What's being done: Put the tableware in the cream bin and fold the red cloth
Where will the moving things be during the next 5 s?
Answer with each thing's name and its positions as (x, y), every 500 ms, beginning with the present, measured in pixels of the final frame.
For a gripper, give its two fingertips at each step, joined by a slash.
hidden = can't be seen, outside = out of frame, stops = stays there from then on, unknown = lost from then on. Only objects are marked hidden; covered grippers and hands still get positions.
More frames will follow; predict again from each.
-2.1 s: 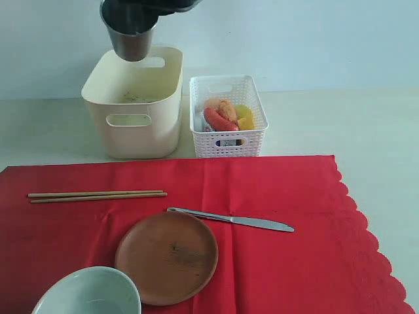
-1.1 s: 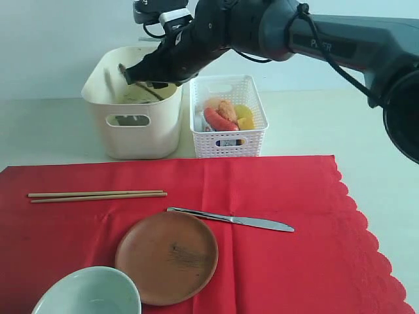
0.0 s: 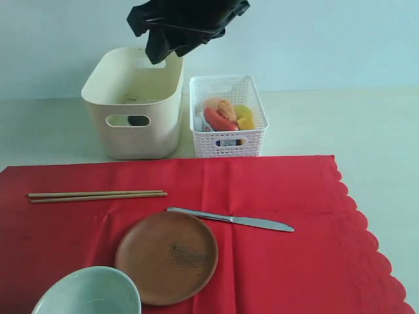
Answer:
pale green bowl: (86, 304) (86, 304) (86, 304) (86, 304) (86, 304) (86, 304) (90, 302) (80, 285) (61, 176) (73, 47) (107, 37)
robot's right gripper: (148, 58)/(175, 52) (123, 112)/(150, 107) (107, 211)/(134, 195) (96, 268)/(121, 242) (107, 284)/(130, 255) (112, 297)/(135, 268) (117, 289)/(127, 276) (115, 279)/(119, 274) (73, 144)/(76, 141) outside (137, 26)/(139, 25)

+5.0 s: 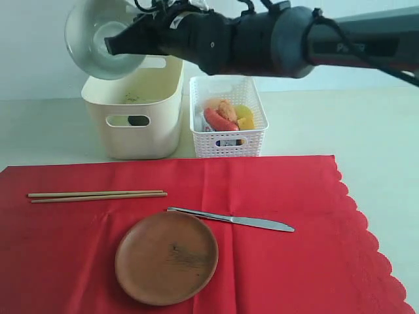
pale green bowl: (107, 37) (123, 61) (139, 85) (141, 97) (139, 105) hidden (139, 105) stops
robot's right gripper: (137, 26)/(139, 25) (155, 62)/(158, 61) (143, 72)/(173, 66) (117, 43)/(153, 37) (85, 59)/(124, 51) (126, 164)/(157, 149) (233, 209)/(254, 181) (253, 212)/(260, 180) (226, 218)/(231, 197) (222, 229)/(228, 209) (225, 224)/(228, 213)

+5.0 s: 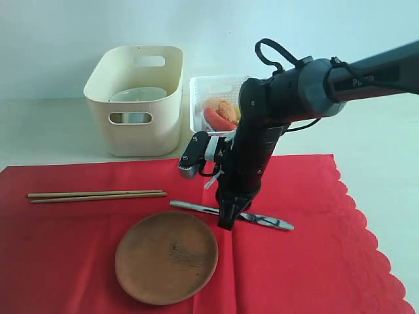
steel table knife: (232, 215) (233, 199) (205, 132) (169, 85) (137, 59) (118, 45) (117, 70) (120, 100) (121, 102) (121, 102) hidden
robot's right gripper: (226, 222)/(228, 213) (227, 214)/(229, 208) (203, 142)/(207, 136) (148, 35)/(156, 32) (117, 38)/(123, 34) (106, 44)/(112, 39) (106, 66)/(112, 62) (91, 60)/(117, 48) (17, 26)/(46, 24) (34, 119)/(59, 108) (88, 189)/(110, 162)

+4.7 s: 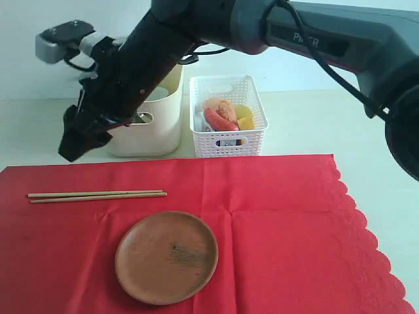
brown wooden plate: (166, 258) (166, 258) (166, 258) (166, 258) (166, 258) (166, 258) (166, 258) (166, 258) (166, 258) (161, 263) (153, 262)
robot's right gripper: (63, 157)/(85, 136) (90, 189)/(112, 164) (84, 194)/(104, 170) (78, 201)/(100, 180) (90, 205)/(112, 182) (85, 192)/(109, 171) (174, 224)/(196, 202) (186, 228)/(209, 217) (187, 238)/(210, 227) (179, 251)/(199, 244) (188, 246)/(195, 244)

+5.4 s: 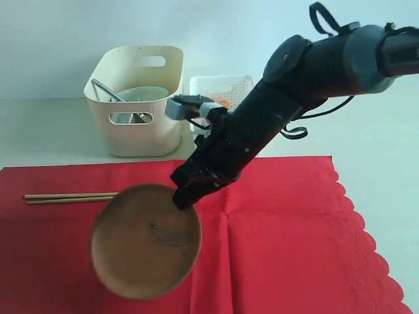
brown wooden plate: (146, 241) (144, 168) (142, 95) (142, 36) (146, 37) (152, 53) (149, 72) (145, 91) stops
robot's right gripper: (177, 206)/(181, 204) (142, 106)/(147, 105) outside (175, 29)/(179, 30) (179, 29)/(183, 30) (184, 50)/(187, 51) (171, 39)/(190, 40) (199, 33)/(213, 35) (244, 40)/(244, 40) (332, 71)/(332, 71) outside

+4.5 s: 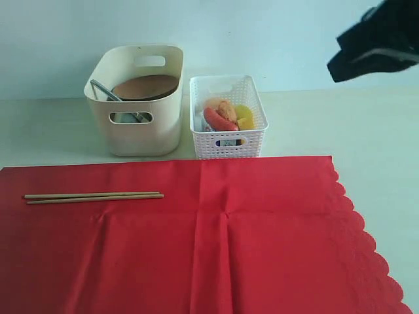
robot's left gripper: outside outside outside outside outside outside outside (50, 153)/(50, 153) (94, 187)/(102, 204) (100, 187)/(106, 206) (103, 182)/(108, 202)
robot's right gripper: (332, 71)/(332, 71) outside outside outside outside outside stops

